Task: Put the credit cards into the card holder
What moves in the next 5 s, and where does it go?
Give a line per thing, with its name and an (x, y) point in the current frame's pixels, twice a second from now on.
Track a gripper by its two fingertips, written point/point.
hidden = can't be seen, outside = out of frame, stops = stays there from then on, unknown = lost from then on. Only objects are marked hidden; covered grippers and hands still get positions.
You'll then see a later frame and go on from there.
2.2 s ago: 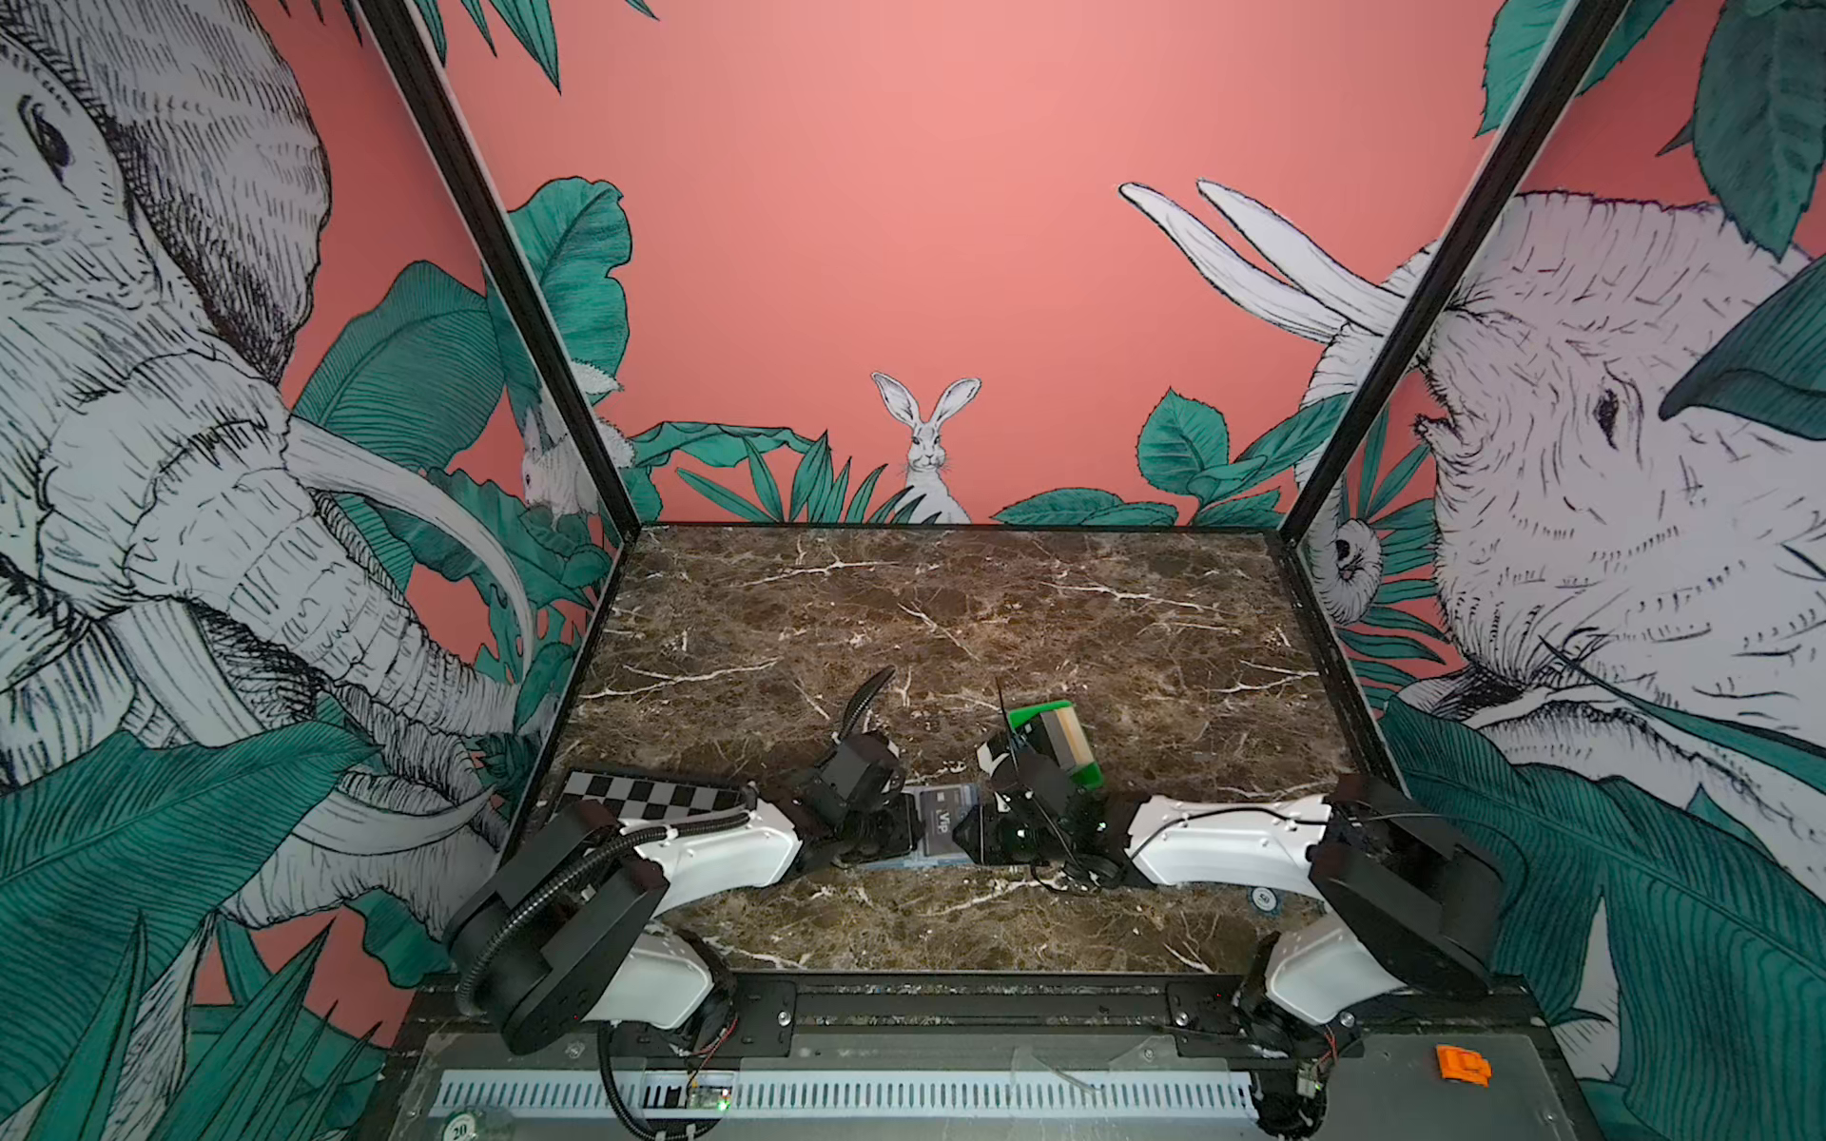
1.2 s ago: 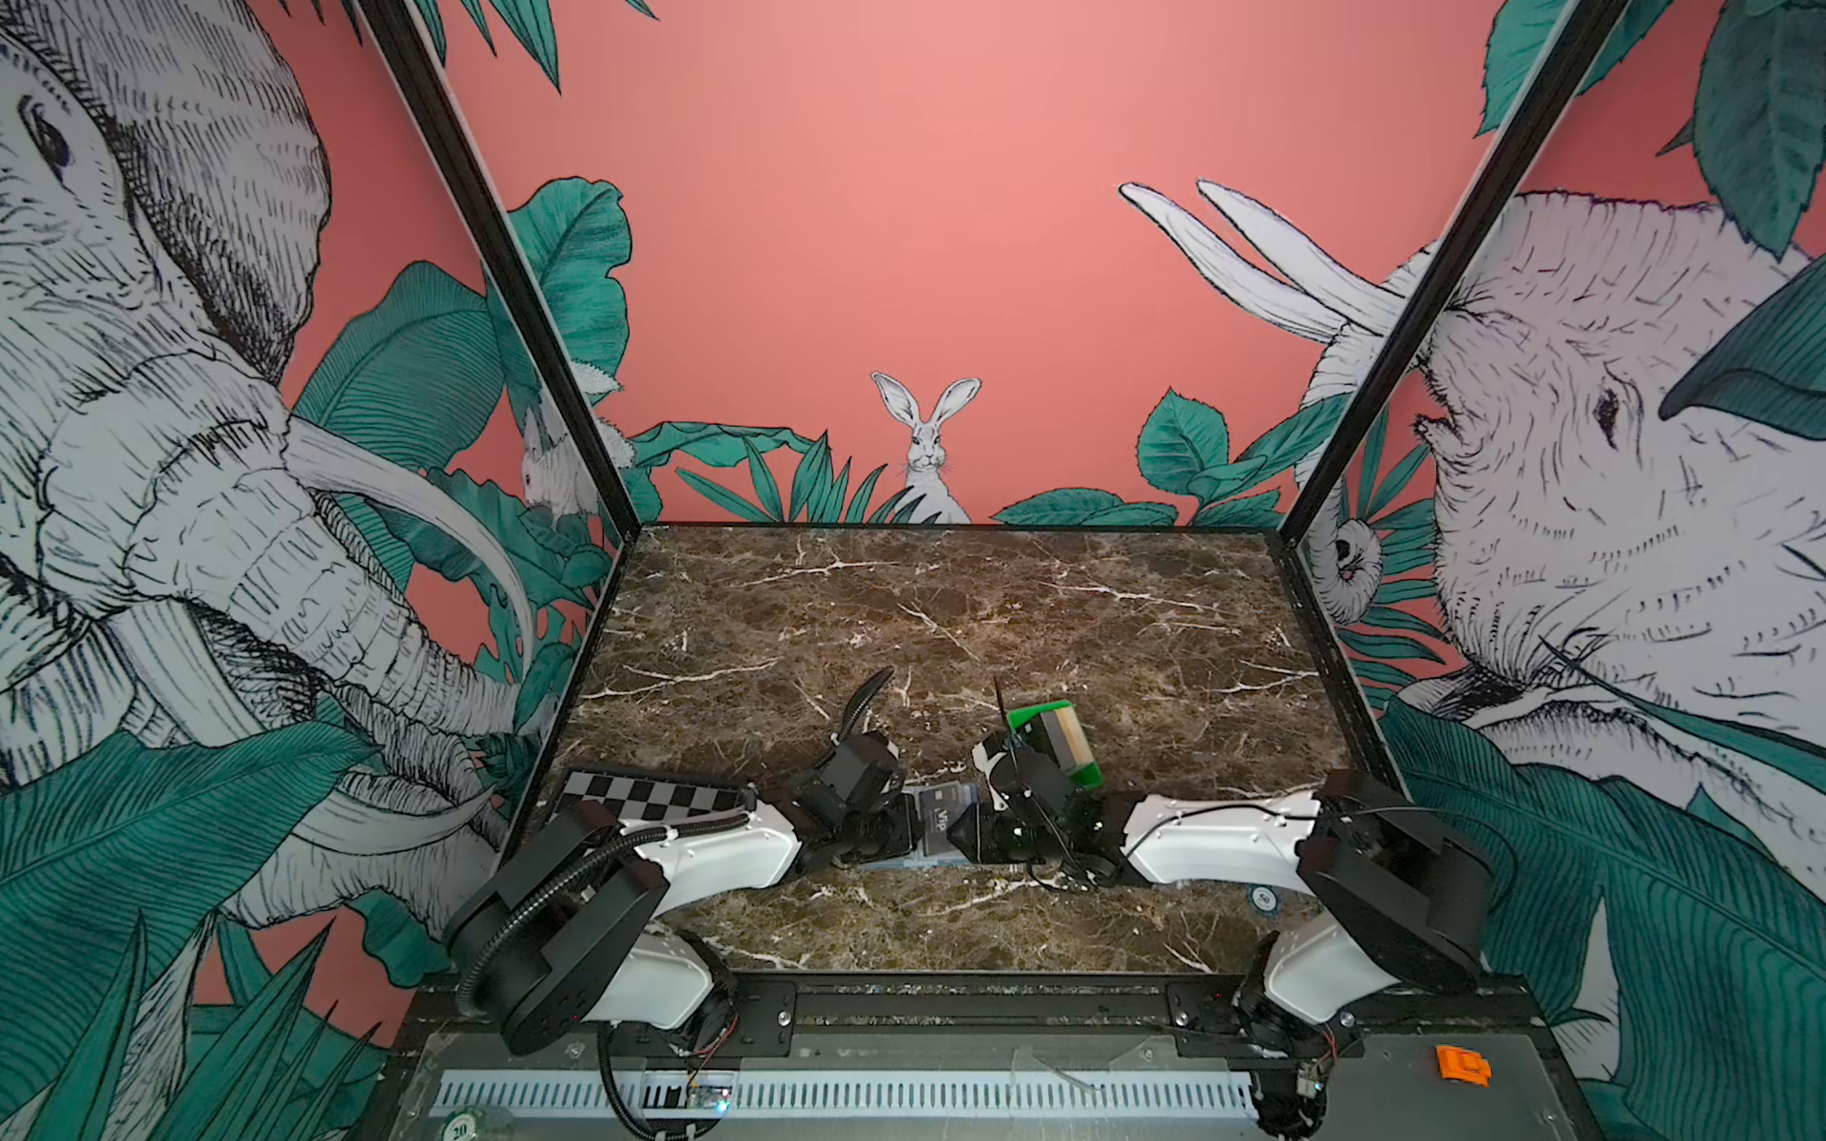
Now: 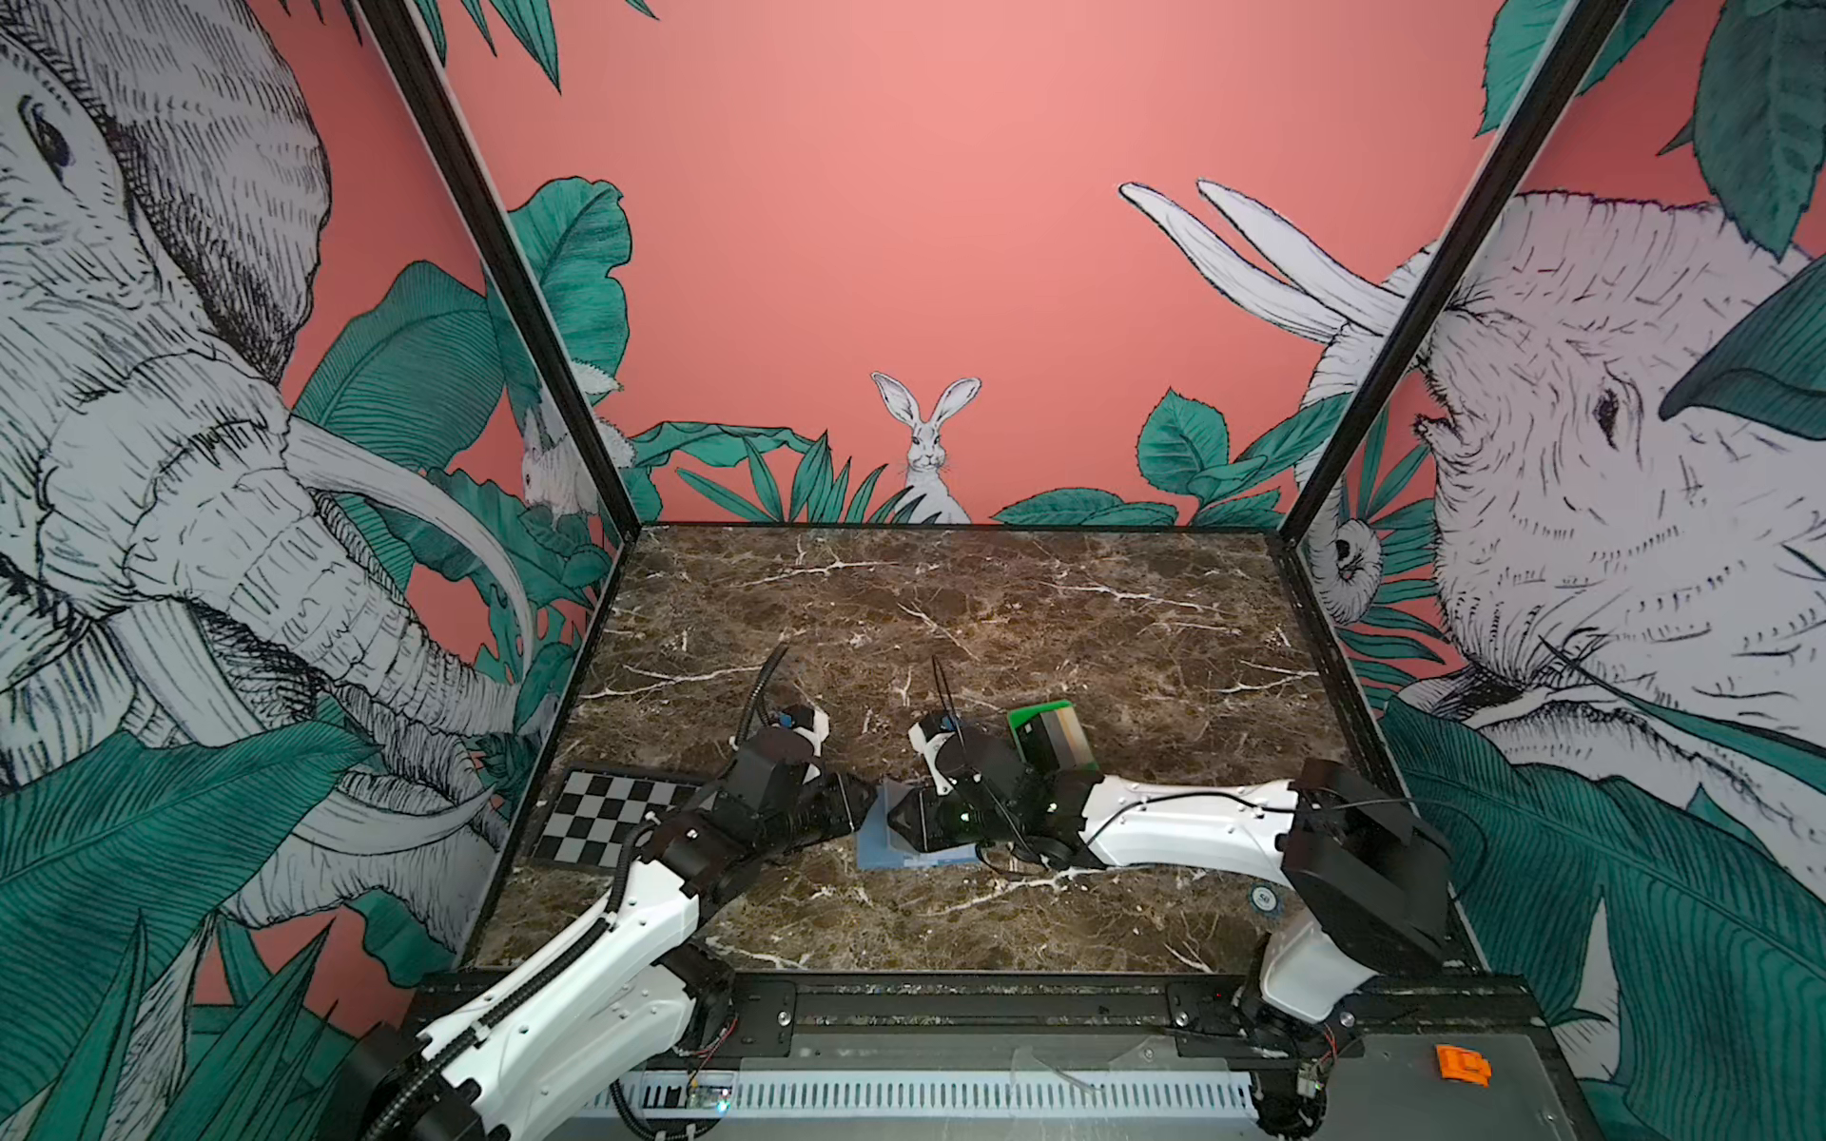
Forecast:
left gripper: (870, 804)/(867, 790) (889, 800)/(886, 788) (941, 787)/(938, 776) (973, 782)/(970, 771) (973, 784)/(970, 772) (982, 777)/(980, 765) (1006, 760)/(1003, 744) (1021, 749)/(1019, 731) (1028, 743)/(1028, 723) stops
right gripper: (887, 822)/(890, 810) (932, 791)/(935, 779) (1028, 759)/(1027, 737) (1073, 766)/(1074, 747) (1073, 779)/(1075, 757) (1065, 779)/(1070, 755) (1058, 767)/(1064, 745) (1053, 760)/(1057, 736) (1048, 757)/(1049, 726) stops

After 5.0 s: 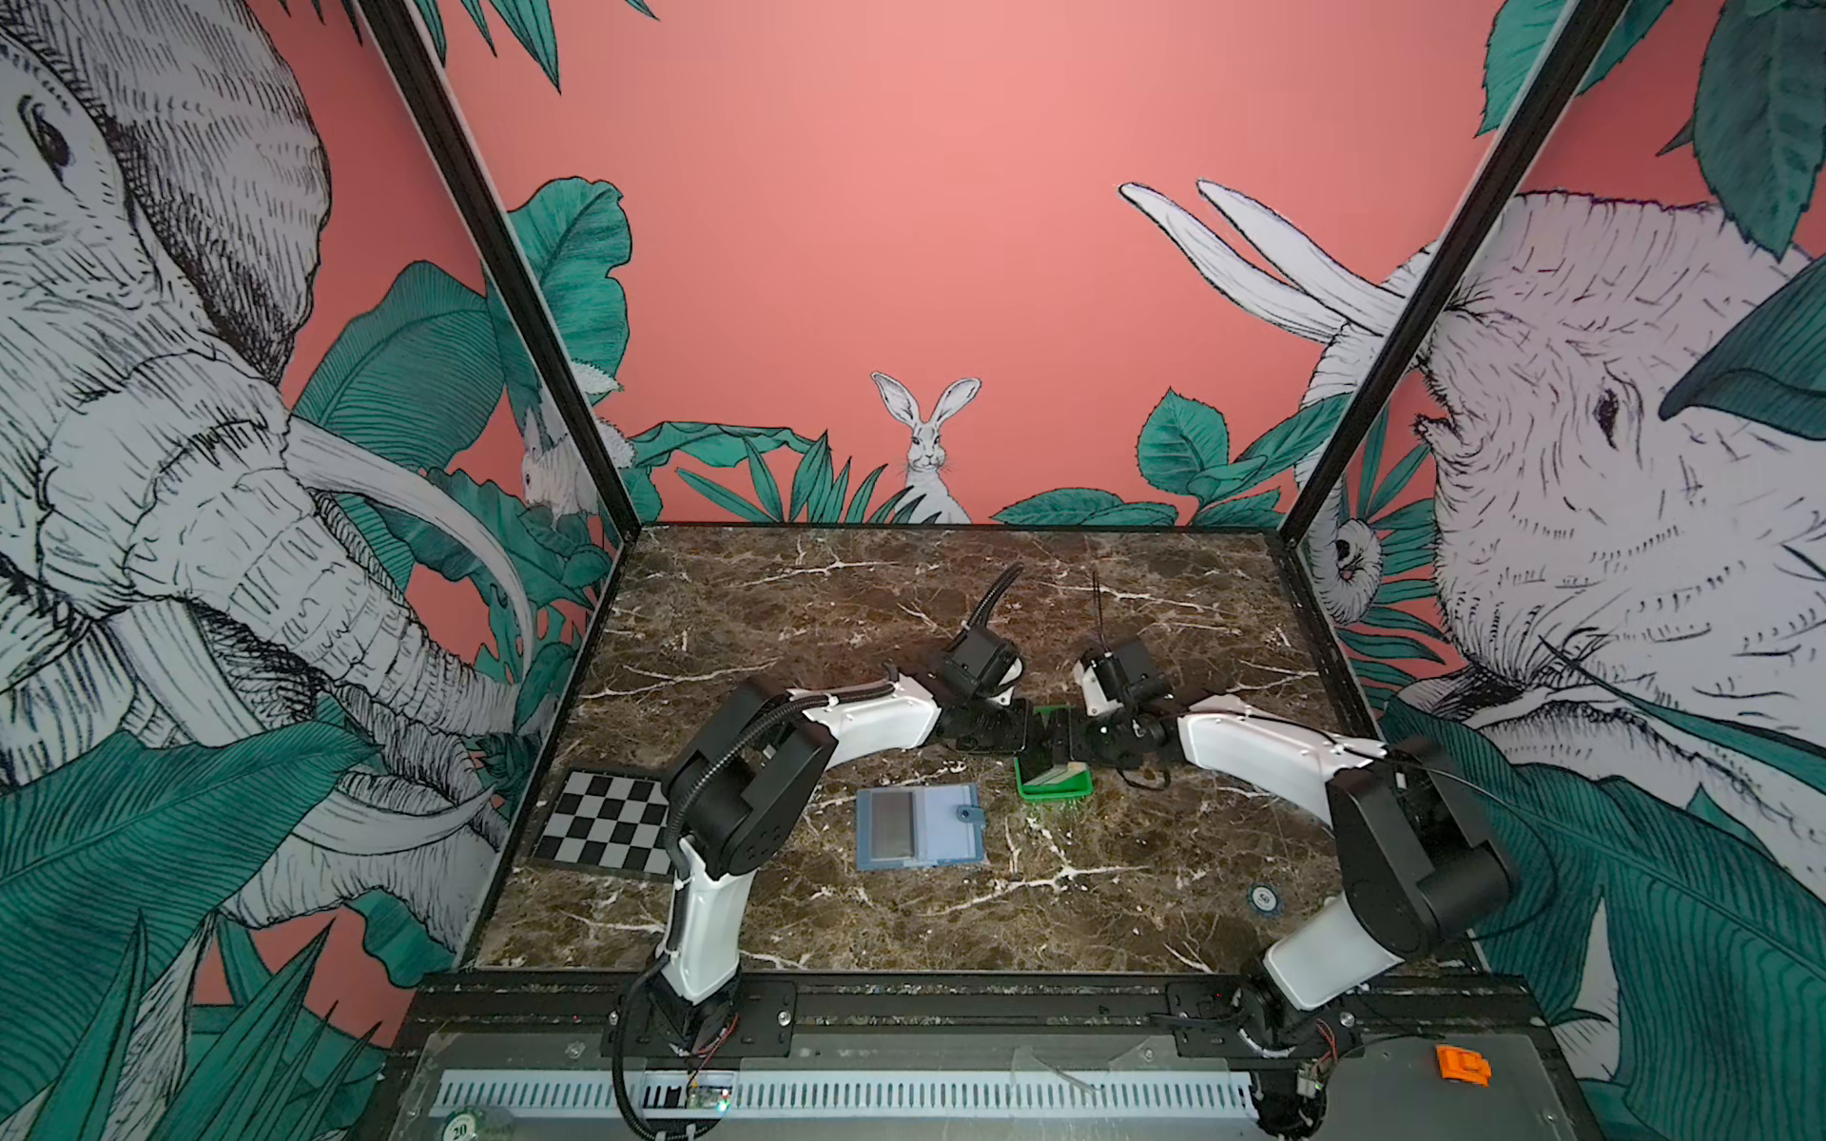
left gripper: (1036, 742)/(1036, 722) (1038, 742)/(1038, 722) (1038, 742)/(1038, 722) (1037, 742)/(1037, 722) (1034, 743)/(1034, 723) (1042, 748)/(1041, 729) (1050, 753)/(1047, 736) (1050, 753)/(1047, 736) (1045, 752)/(1042, 734) (1032, 749)/(1029, 729) (1007, 761)/(1002, 743)

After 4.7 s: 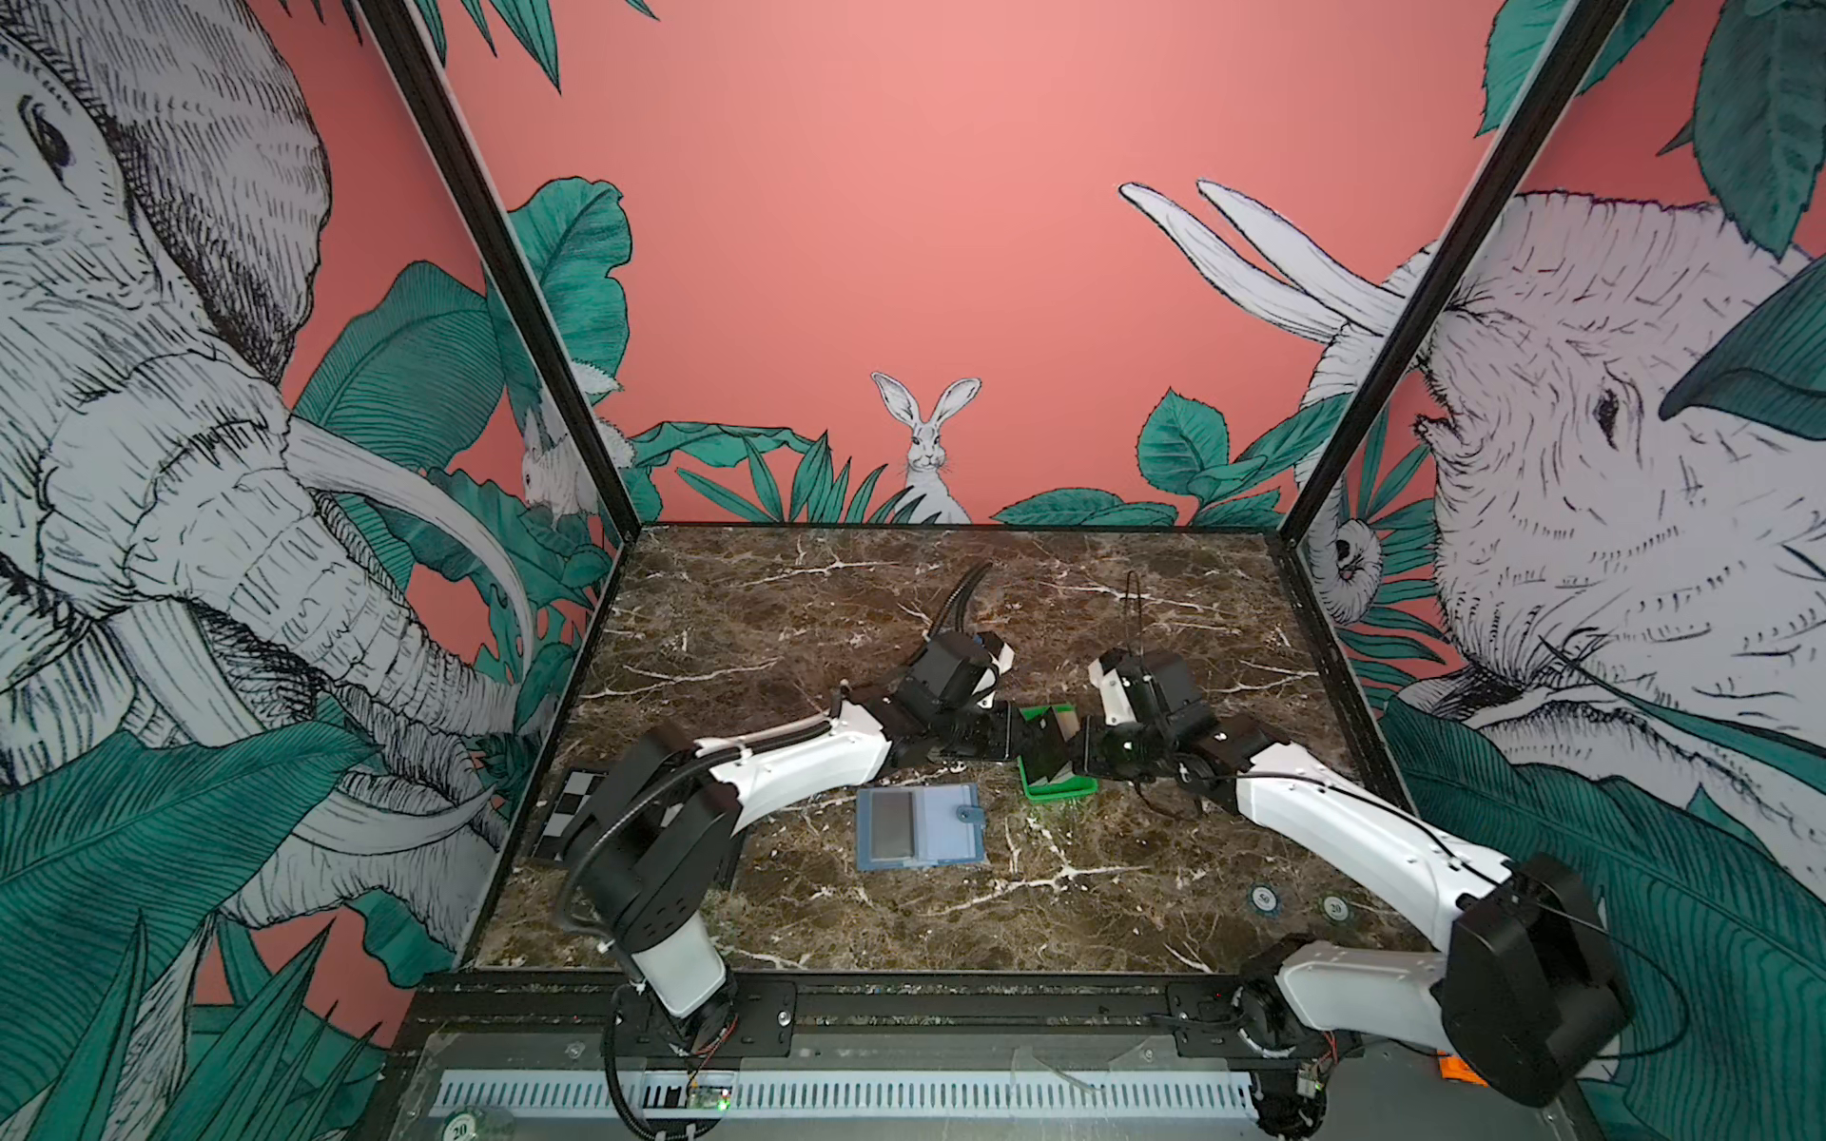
black credit card: (1044, 747) (1033, 725) (1007, 713) (990, 705) (984, 705) (984, 710) (961, 748) (928, 799) (916, 816) stops
left gripper: (1027, 747)/(1024, 727) (993, 770)/(987, 753) (973, 753)/(964, 739) (979, 745)/(970, 725) (976, 733)/(967, 713) (972, 721)/(969, 710) (947, 755)/(944, 747) (911, 804)/(908, 796) (902, 819)/(899, 810) stops
right gripper: (1061, 756)/(1064, 742) (1050, 742)/(1053, 730) (1027, 736)/(1030, 727) (1010, 727)/(1013, 719) (1004, 733)/(1007, 722) (1003, 741)/(1009, 728) (1005, 785)/(1009, 767) (998, 836)/(1001, 815) (981, 850)/(981, 827) stops

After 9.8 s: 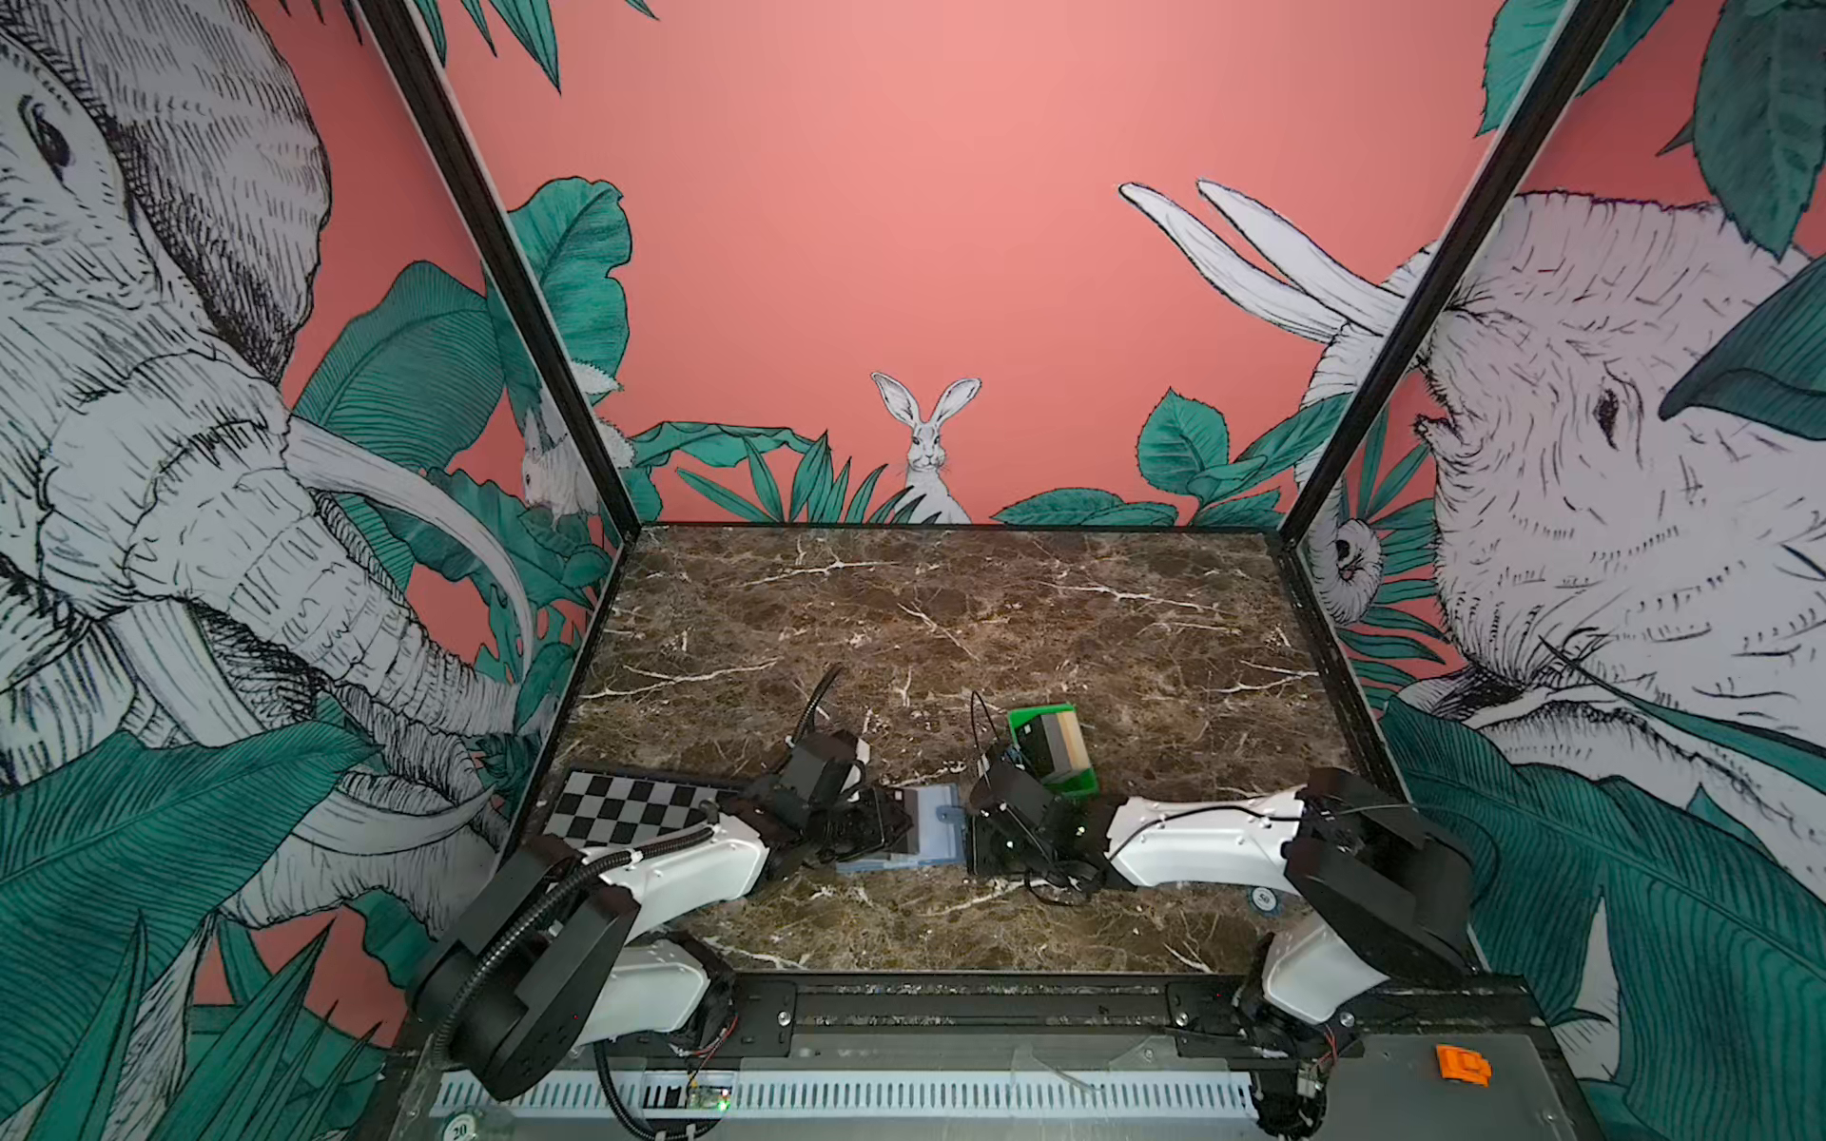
black credit card: (893, 822) (894, 822) (895, 823) (896, 824) (899, 827) (903, 827) (909, 827) (916, 825) stops
right gripper: (970, 850)/(970, 824) (959, 847)/(955, 819) (947, 844)/(940, 813) (936, 841)/(924, 807) (936, 841)/(924, 807) (936, 841)/(924, 807) (944, 844)/(935, 812) (957, 849)/(953, 821) (965, 851)/(965, 827) (952, 842)/(954, 827) (947, 841)/(950, 827)

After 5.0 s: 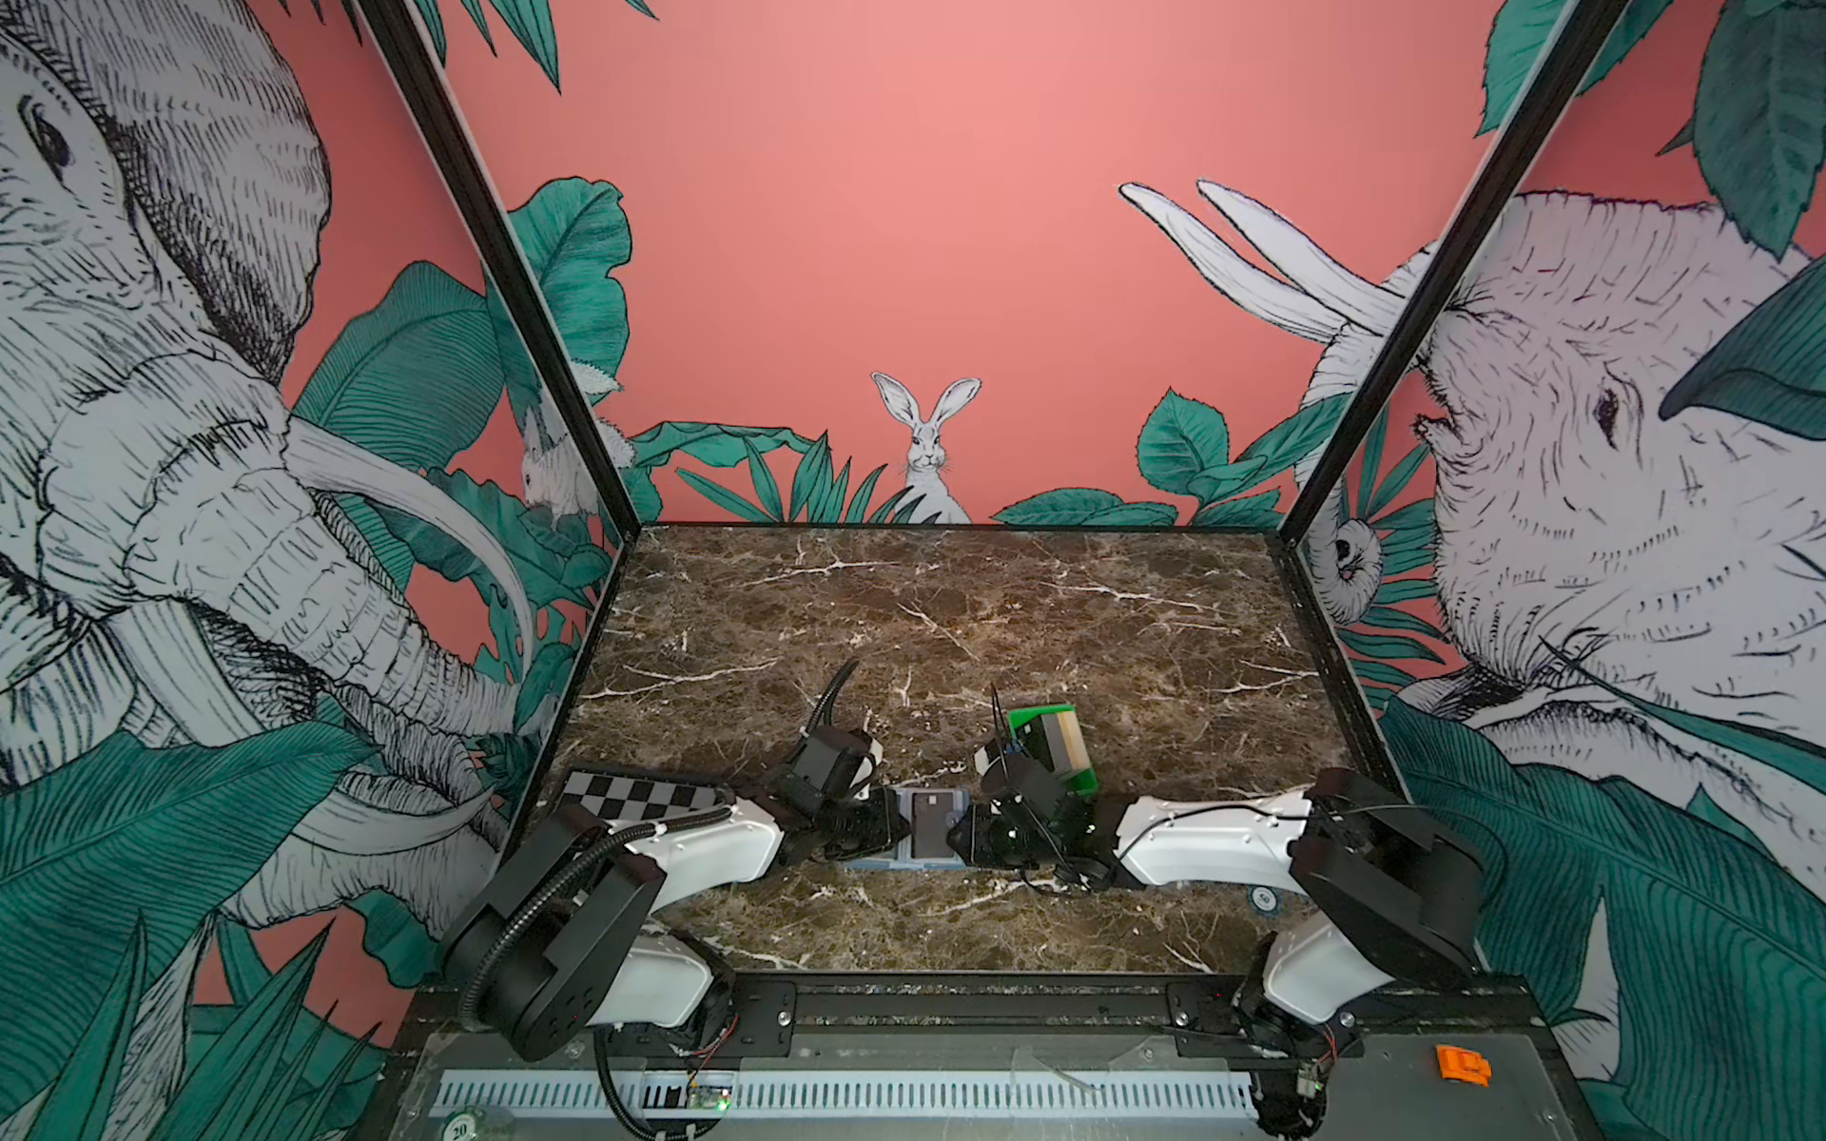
black credit card: (930, 824) (930, 824) (931, 822) (932, 818) (928, 816) (917, 815) (899, 813) stops
left gripper: (907, 839)/(902, 816) (909, 837)/(904, 816) (912, 835)/(907, 815) (917, 833)/(911, 813) (918, 833)/(912, 813) (905, 831)/(899, 810) (876, 825)/(870, 803) (879, 822)/(873, 807) (886, 817)/(880, 805) (932, 802)/(926, 791) (980, 779)/(975, 766)
right gripper: (947, 841)/(950, 827) (945, 841)/(948, 827) (941, 838)/(944, 824) (931, 831)/(934, 816) (923, 827)/(926, 813) (912, 825)/(914, 811) (887, 820)/(889, 805) (907, 822)/(910, 810) (960, 817)/(962, 805) (1016, 809)/(1017, 792) (1056, 795)/(1056, 775)

